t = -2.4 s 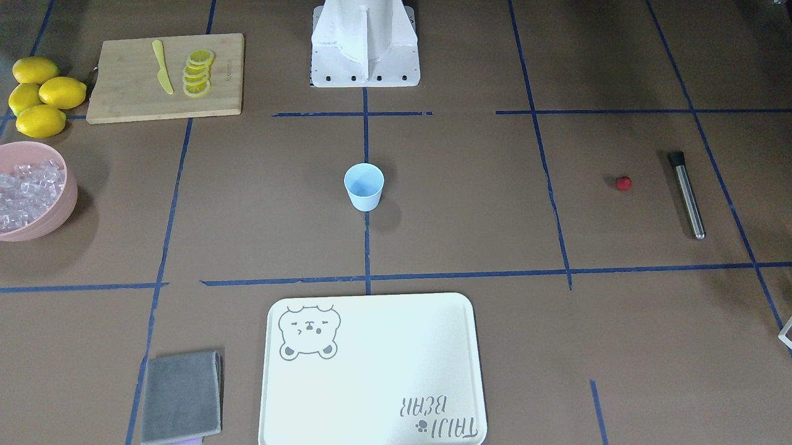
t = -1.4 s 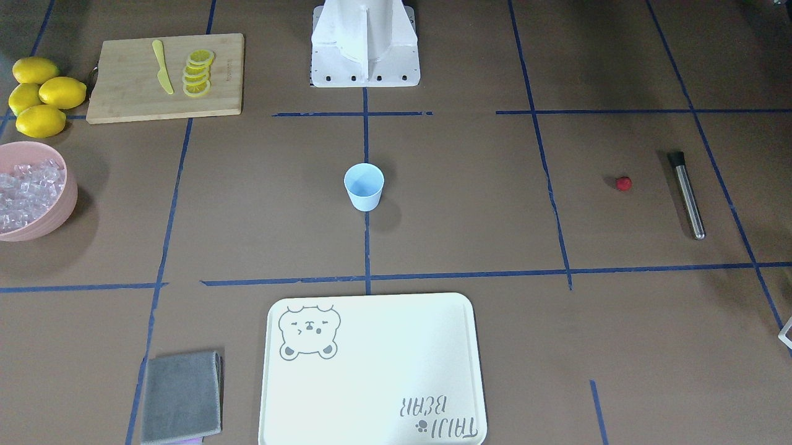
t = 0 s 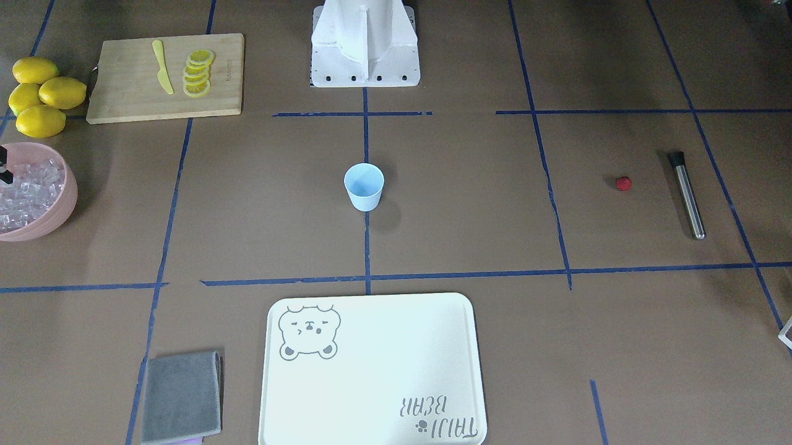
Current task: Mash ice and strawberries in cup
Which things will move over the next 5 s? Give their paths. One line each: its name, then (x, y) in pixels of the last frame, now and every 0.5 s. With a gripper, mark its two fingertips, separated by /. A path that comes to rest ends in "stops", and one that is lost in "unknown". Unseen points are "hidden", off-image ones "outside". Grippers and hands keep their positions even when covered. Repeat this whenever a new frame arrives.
clear ice cube: (24, 184) (24, 184) (24, 184) (24, 184) (24, 184) (24, 184) (24, 184) (115, 182) (208, 180) (297, 176) (360, 161)
robot's right gripper: (11, 182)/outside (36, 179)/outside (47, 176)/(6, 190) (51, 178)/(14, 192) (49, 180)/(16, 192) (44, 183)/(24, 190) (36, 183)/(25, 187) (50, 190)/(38, 194) (172, 194)/(161, 198) (312, 168)/(301, 170) (367, 157)/(357, 158)

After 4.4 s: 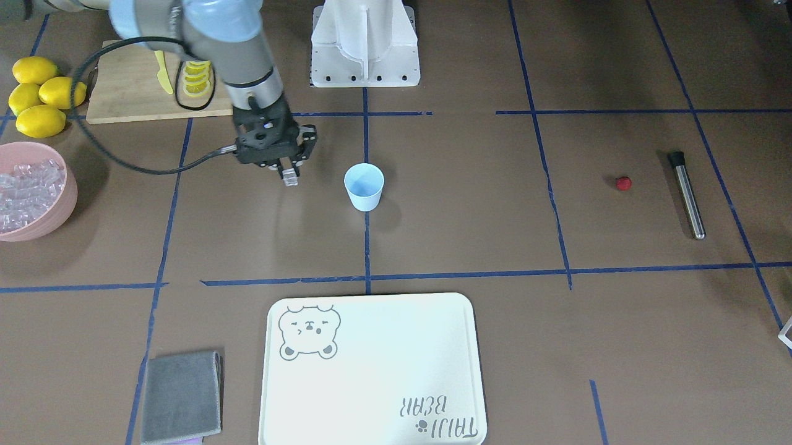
clear ice cube: (290, 178) (352, 163) (363, 172) (364, 185) (365, 194) stops
robot's right gripper: (298, 172)/(287, 175) (365, 156)/(354, 157) (369, 163)/(358, 164) (380, 162)/(348, 164) (354, 161)/(307, 165) (237, 156)/(185, 166) (123, 156)/(68, 171) (60, 162)/(7, 178) (37, 165)/outside (29, 169)/outside (26, 174)/outside

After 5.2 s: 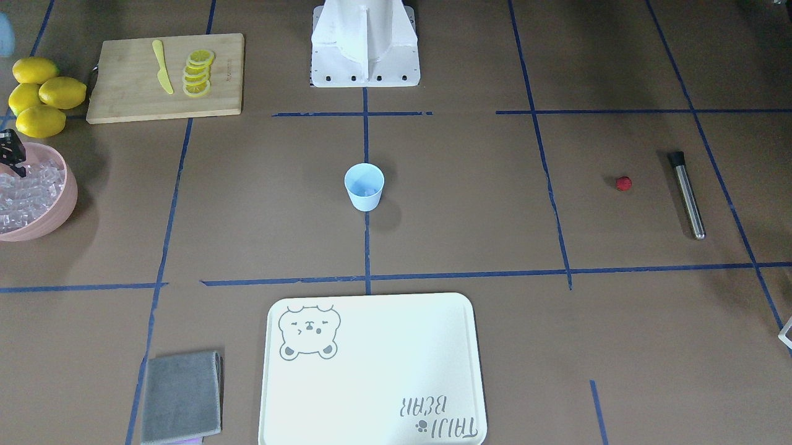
clear ice cube: (12, 180) (15, 180) (17, 180) (140, 178) (313, 174) (335, 180) (356, 187) (369, 190) stops
robot's right gripper: (25, 175)/outside (5, 178)/outside (4, 174)/outside (167, 182)/(152, 185) (320, 171)/(308, 172) (368, 162)/(356, 162) (379, 164)/(354, 165) (378, 169)/(330, 171) (269, 189)/(217, 196) (111, 188)/(54, 203) (38, 176)/outside

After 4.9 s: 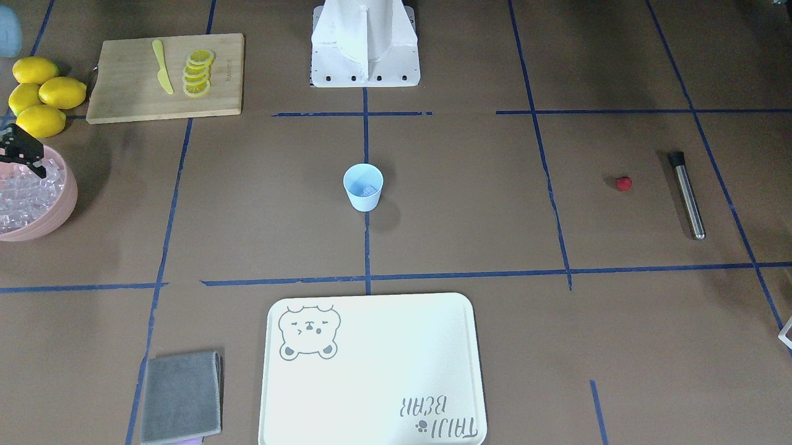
clear ice cube: (4, 203) (4, 203) (4, 203) (4, 203) (4, 203) (40, 202) (129, 201) (218, 200) (277, 197) (314, 194) (350, 191)
robot's right gripper: (46, 177)/outside (28, 180)/outside (21, 189)/outside (26, 194)/outside (16, 198)/outside (3, 201)/outside (41, 211)/(28, 214) (201, 209)/(189, 212) (317, 174)/(306, 175) (360, 162)/(348, 163) (377, 158)/(340, 160)

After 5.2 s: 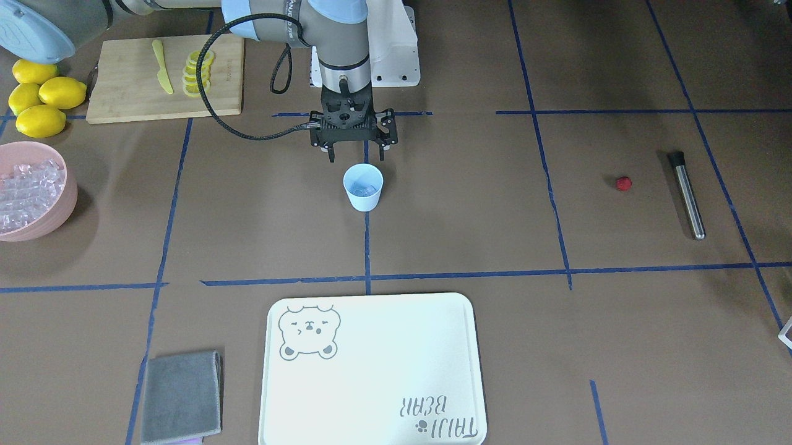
robot's left gripper: outside outside outside outside outside outside outside (748, 160)/(704, 156) (673, 163)/(632, 162) (658, 167)/(618, 167) (651, 188)/(612, 186)
robot's right gripper: (380, 157)/(337, 159) (362, 174)/(315, 176) (261, 218)/(207, 226) (85, 225)/(22, 241) outside outside outside stops

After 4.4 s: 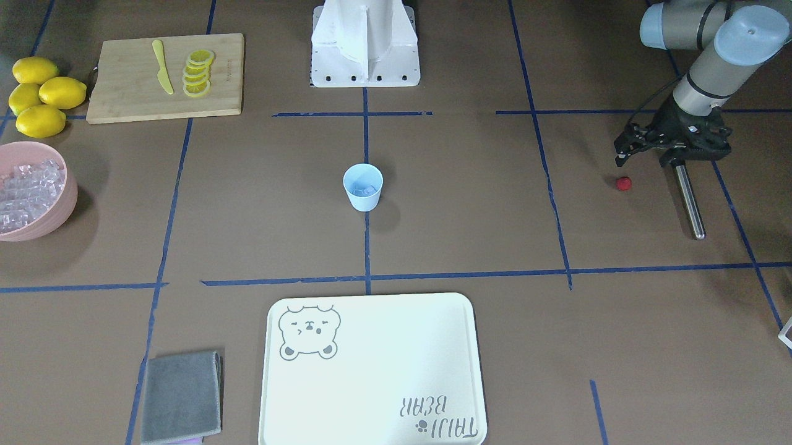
red strawberry: (624, 183) (624, 183) (624, 183) (622, 184) (606, 190) (590, 196) (538, 173) (470, 165) (398, 165) (355, 171) (356, 186)
robot's left gripper: (659, 166)/(618, 165) (652, 187)/(613, 184) (646, 189)/(608, 186) (632, 189)/(610, 188) (624, 189)/(611, 188) (597, 202)/(583, 200) (547, 182)/(531, 181) (461, 161)/(444, 160) (377, 164)/(361, 166) (364, 170)/(347, 172) (381, 167)/(337, 171)

